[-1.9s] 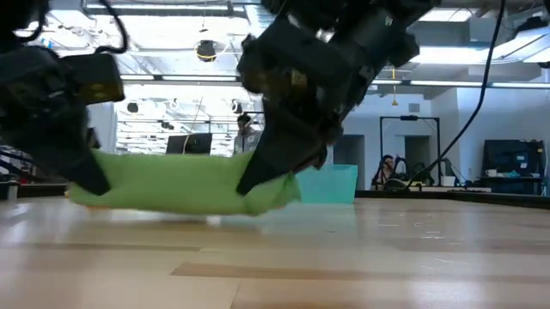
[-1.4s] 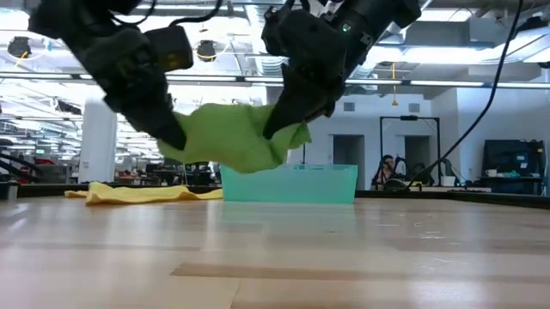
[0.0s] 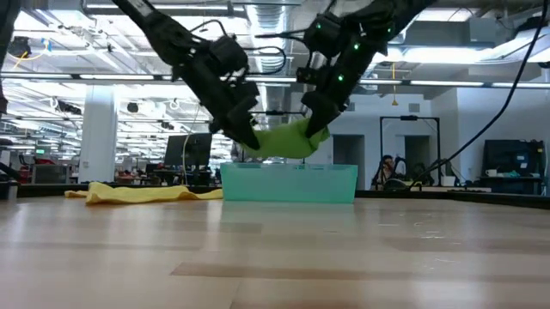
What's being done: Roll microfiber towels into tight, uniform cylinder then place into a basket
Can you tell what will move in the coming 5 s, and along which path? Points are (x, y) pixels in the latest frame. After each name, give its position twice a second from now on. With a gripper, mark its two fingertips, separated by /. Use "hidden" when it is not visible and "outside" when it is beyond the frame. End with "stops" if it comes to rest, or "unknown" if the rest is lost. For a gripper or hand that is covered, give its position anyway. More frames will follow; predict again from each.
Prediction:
green microfiber towel: (283, 140) (287, 159) (289, 176) (291, 179) (294, 186) (294, 187) stops
robot's left gripper: (255, 146)/(256, 146) (249, 162)/(249, 161) (241, 171)/(241, 170) (241, 171)/(241, 171) (235, 170)/(235, 170) (258, 142)/(258, 141) (254, 113)/(254, 111) (239, 108)/(239, 105) (233, 116)/(233, 113) (217, 99)/(217, 95) (187, 133)/(187, 129)
robot's right gripper: (306, 133)/(307, 132) (312, 157)/(313, 157) (315, 177)/(315, 176) (321, 180)/(321, 179) (328, 183)/(328, 182) (326, 184)/(326, 180) (323, 154)/(324, 151) (315, 166)/(318, 162) (326, 177)/(327, 174) (324, 138)/(327, 137) (355, 129)/(358, 127)

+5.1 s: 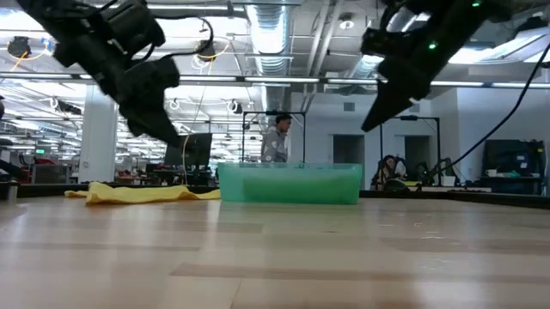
yellow microfiber towel: (139, 194) (139, 194) (139, 194) (120, 197) (102, 200) (90, 202) (90, 202) (90, 202) (93, 202) (104, 203) (108, 201)
robot's left gripper: (178, 143)/(179, 139) (154, 160)/(155, 157) (135, 176)/(140, 176) (116, 205)/(119, 206) (27, 220)/(18, 214) outside (125, 140)/(119, 137) (168, 183)/(167, 184) (190, 205)/(191, 205) (204, 198)/(204, 198) (186, 152)/(186, 152)
robot's right gripper: (361, 129)/(364, 127) (351, 106)/(355, 107) (359, 87)/(362, 94) (351, 92)/(355, 97) (339, 85)/(345, 92) (324, 89)/(331, 95) (304, 93)/(310, 100) (307, 88)/(312, 96) (305, 90)/(311, 97) (304, 91)/(309, 98) (302, 84)/(306, 94)

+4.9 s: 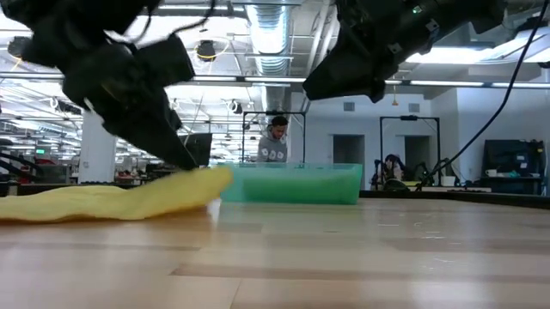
yellow microfiber towel: (107, 200) (112, 204) (116, 209) stops
robot's left gripper: (194, 167)/(194, 167) (177, 111)/(177, 111) (201, 154)/(201, 154) (214, 196)/(214, 196) (219, 189)/(216, 190) (201, 171)/(188, 175) (105, 135)/(67, 137) outside outside outside outside
robot's right gripper: (303, 86)/(308, 96) (294, 64)/(298, 75) (267, 71)/(268, 76) (258, 85)/(260, 87) (259, 87)/(261, 90) (264, 60)/(264, 66) (279, 18)/(269, 35) (258, 72)/(243, 74) (208, 116)/(207, 105) (210, 115)/(212, 108) (225, 137)/(223, 125)

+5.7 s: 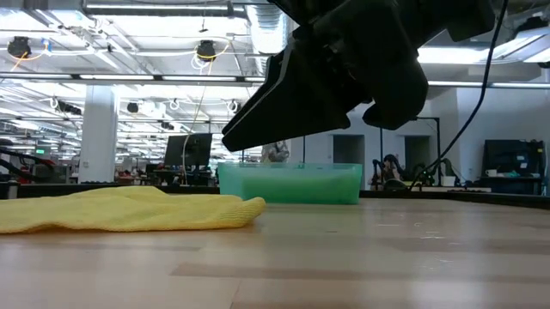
yellow microfiber towel: (119, 211) (119, 211) (119, 211) (122, 211) (125, 210) (125, 210) (125, 210) (125, 210) (125, 209) (129, 205) (145, 177)
robot's right gripper: (226, 143)/(226, 133) (227, 145)/(227, 134) (227, 145)/(227, 135) (240, 166)/(236, 151) (240, 168)/(234, 154) (238, 172)/(235, 158) (246, 184)/(243, 170) (227, 233)/(226, 207) (242, 232)/(245, 214) (242, 225)/(243, 224) (258, 168)/(258, 167)

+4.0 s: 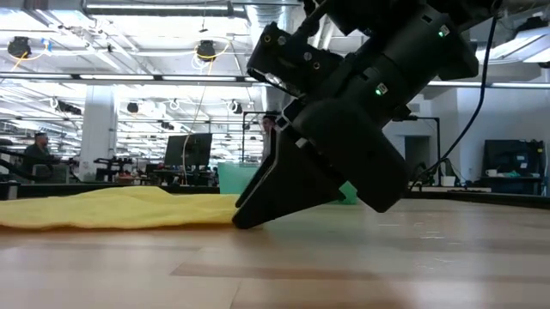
yellow microfiber towel: (125, 209) (129, 205) (145, 177) (182, 113) (228, 101) (227, 91) (211, 74) (209, 63) (224, 59) (352, 84) (404, 104)
robot's left gripper: outside outside outside outside (115, 16)/(115, 16) outside outside outside outside outside outside
robot's right gripper: (242, 232)/(245, 214) (242, 225)/(243, 224) (258, 168)/(258, 167) (286, 26)/(286, 26) outside outside outside outside outside outside outside

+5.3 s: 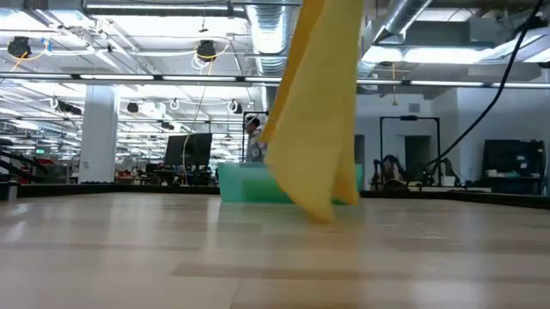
yellow microfiber towel: (315, 93) (326, 104) (337, 116) (313, 134) (290, 139) (289, 138) (271, 119) (268, 113) (270, 113) (246, 91) (217, 62)
robot's left gripper: outside outside (211, 37)/(201, 30) (226, 63)/(227, 59) (258, 34)/(267, 26) (259, 55)/(269, 50) (239, 89)/(244, 90) (199, 127)/(199, 129) (190, 132)/(189, 133) (175, 89)/(175, 90) outside
robot's right gripper: outside outside outside (312, 20)/(313, 20) (303, 30)/(303, 31) (300, 30)/(300, 31) outside outside outside outside outside

